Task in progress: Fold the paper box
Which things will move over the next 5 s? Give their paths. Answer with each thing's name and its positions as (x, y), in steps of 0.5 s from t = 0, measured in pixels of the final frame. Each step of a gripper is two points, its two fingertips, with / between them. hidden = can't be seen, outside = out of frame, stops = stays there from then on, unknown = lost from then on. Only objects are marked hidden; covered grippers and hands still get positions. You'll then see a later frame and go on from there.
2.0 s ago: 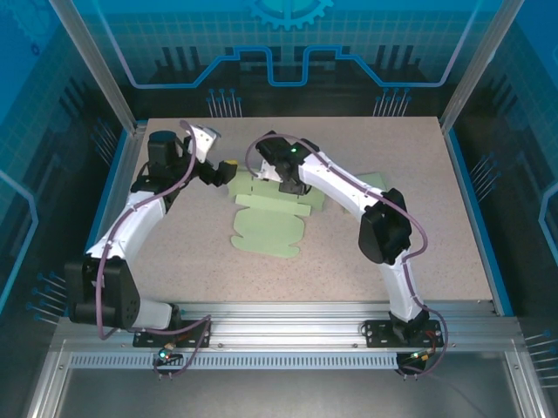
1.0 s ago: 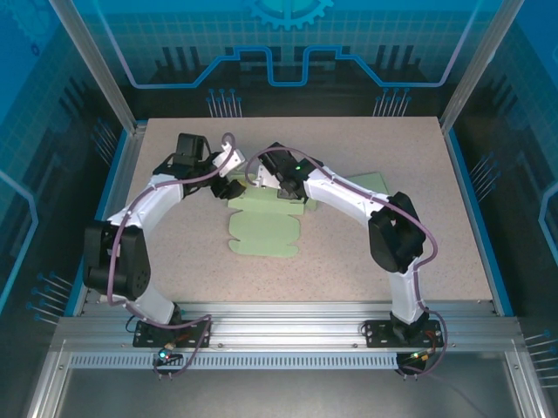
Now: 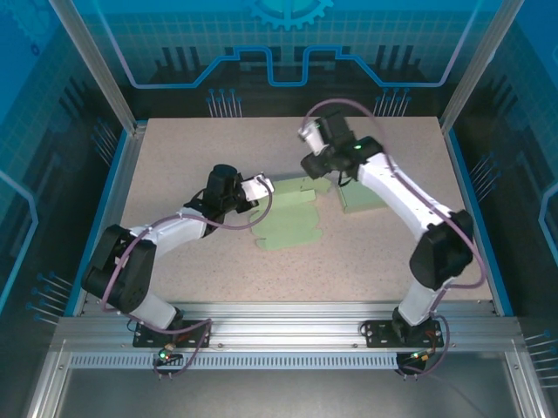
light green paper box blank: (284, 210) (284, 206) (286, 206) (287, 204) (287, 203) (286, 206) (285, 214) (285, 219) (289, 221) (289, 221) (289, 213)
robot's left gripper: (256, 183)/(257, 183) (255, 181)/(256, 182) (255, 184)/(255, 185) (255, 185)/(255, 185) (259, 174)/(266, 189) (271, 175)/(271, 176) (271, 184)/(271, 185) (272, 185)/(273, 187) (274, 188)/(274, 191) (272, 188)/(273, 190) (274, 180)/(274, 183)
robot's right gripper: (309, 165)/(326, 153) (300, 163)/(318, 163) (292, 173)/(308, 177) (286, 170)/(297, 174) (286, 169)/(293, 172) (286, 168)/(294, 171) (295, 180)/(309, 185) (317, 217)/(330, 221) (310, 206)/(323, 208) (313, 206)/(326, 208) (309, 206)/(320, 208)

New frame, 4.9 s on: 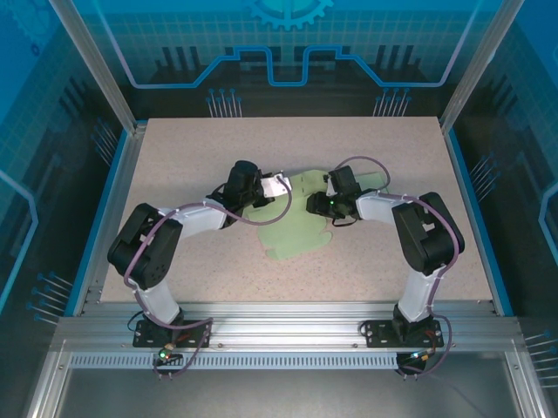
robot's right gripper: (309, 206)/(320, 209) (310, 200)/(321, 202) (302, 195)/(313, 197) (294, 198)/(303, 199) (312, 189)/(323, 191) (327, 170)/(336, 173) (318, 170)/(324, 173) (316, 188)/(322, 191) (312, 195)/(318, 197) stops

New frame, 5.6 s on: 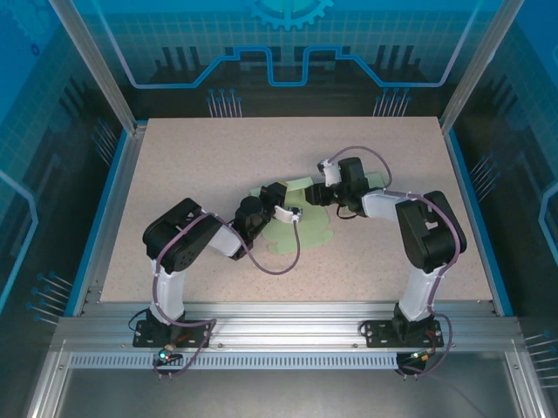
robot's left gripper: (286, 185)/(286, 186) (285, 178)/(286, 198) (258, 144)/(286, 167) (213, 178)/(241, 171) (233, 202)/(256, 191) (242, 208)/(266, 200) (232, 206)/(255, 199) (230, 212)/(252, 207) (234, 215)/(254, 210) (225, 210)/(245, 205) (226, 223)/(244, 218)

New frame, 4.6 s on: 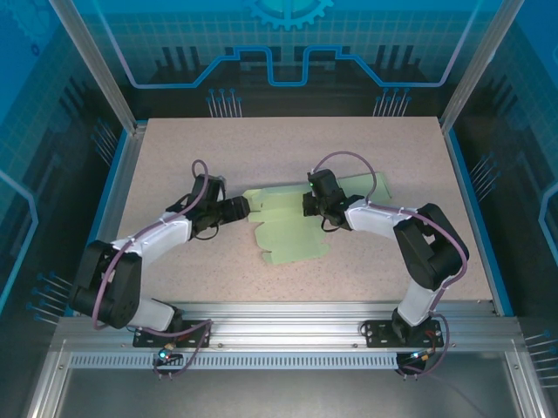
robot's left gripper: (224, 213)/(244, 208) (227, 225)/(244, 220) (233, 227)/(247, 222) (251, 221)/(260, 217) (250, 223)/(260, 218) (227, 212)/(240, 208) (219, 202)/(229, 198) (240, 205)/(247, 202) (248, 209)/(257, 208) (243, 214)/(253, 213) (246, 223)/(258, 223)

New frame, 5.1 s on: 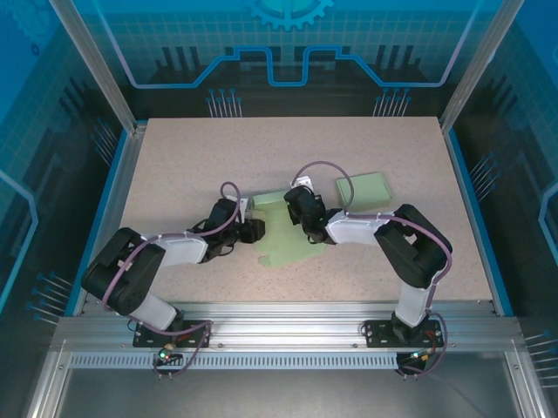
light green paper box blank: (284, 227) (281, 225) (278, 224) (275, 221) (275, 218) (276, 217) (281, 218) (282, 217) (276, 217) stops
robot's left gripper: (249, 225)/(262, 226) (252, 223)/(262, 224) (251, 209)/(259, 209) (250, 203)/(252, 203) (248, 202)/(249, 202) (249, 201)/(250, 201) (253, 201)/(254, 202) (253, 198)/(254, 198) (249, 198)/(250, 198) (242, 200)/(249, 196) (236, 205)/(250, 200)
robot's right gripper: (303, 201)/(304, 201) (303, 202)/(304, 202) (302, 204)/(303, 203) (301, 205)/(302, 205) (301, 207)/(310, 204) (297, 207)/(310, 202) (300, 194)/(310, 191) (303, 191)/(305, 191) (300, 197)/(301, 197) stops

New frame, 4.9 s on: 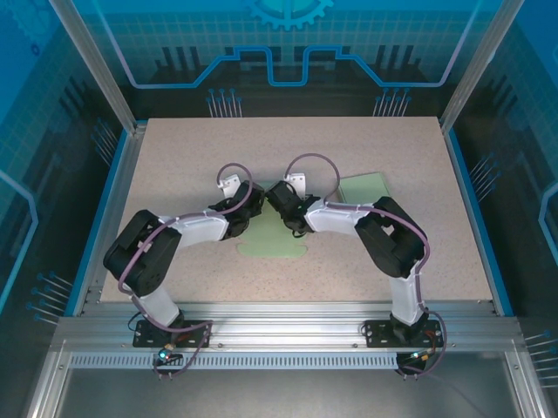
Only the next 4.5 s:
light green paper box blank: (273, 219) (279, 219) (282, 215) (283, 217) (282, 217) (282, 214) (282, 213) (283, 216) stops
robot's left gripper: (235, 205)/(249, 199) (240, 206)/(257, 200) (240, 207)/(261, 200) (240, 214)/(258, 211) (246, 210)/(257, 208) (250, 204)/(259, 203) (251, 203)/(261, 202) (250, 207)/(260, 206) (249, 213)/(261, 213) (252, 212)/(261, 212)

